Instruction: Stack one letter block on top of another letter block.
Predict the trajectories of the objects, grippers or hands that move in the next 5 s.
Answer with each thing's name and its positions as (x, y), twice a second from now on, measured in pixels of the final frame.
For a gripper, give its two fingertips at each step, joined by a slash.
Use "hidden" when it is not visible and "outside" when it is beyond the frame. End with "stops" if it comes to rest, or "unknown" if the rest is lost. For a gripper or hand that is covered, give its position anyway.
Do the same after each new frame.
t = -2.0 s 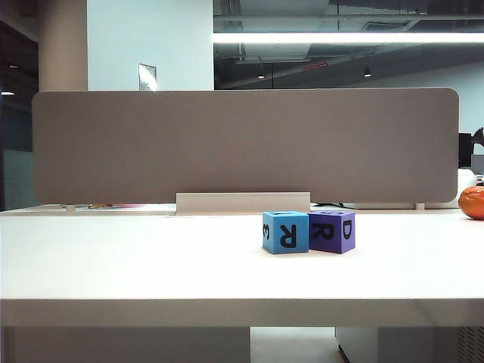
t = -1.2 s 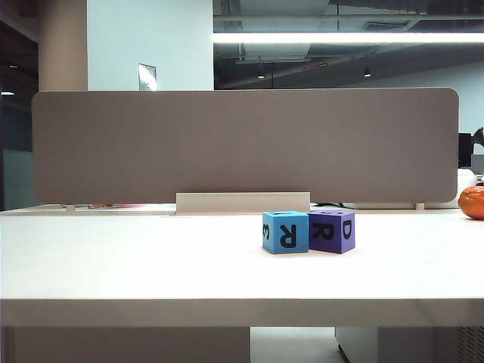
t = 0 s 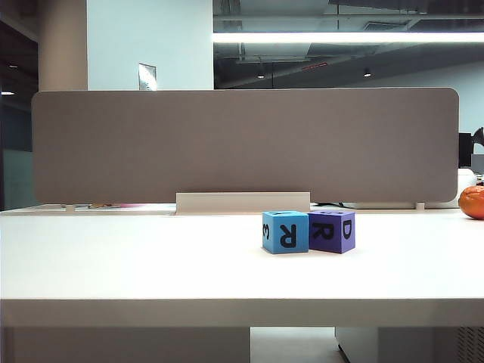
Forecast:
purple letter block: (331, 232) (331, 232) (331, 232) (331, 232) (331, 232) (331, 232) (331, 232) (331, 214) (318, 173) (285, 168) (288, 185)
robot's right gripper: outside outside (465, 104)/(467, 105) (376, 173)/(415, 177) (345, 200)/(386, 196) (327, 225)/(364, 218) (316, 235)/(352, 226) (327, 229)/(347, 223) (323, 165)/(343, 161) (282, 159)/(303, 156) (282, 183)/(304, 180)

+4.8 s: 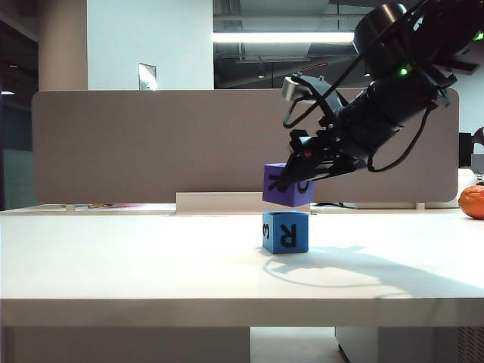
purple letter block: (288, 185) (286, 187) (285, 193) stops
robot's right gripper: (283, 181)/(305, 178) (279, 185)/(306, 181) (274, 181)/(308, 175) (272, 175)/(312, 168) (268, 143)/(308, 140) (306, 111)/(308, 110) (391, 79)/(393, 79) (448, 87)/(451, 87) outside outside outside

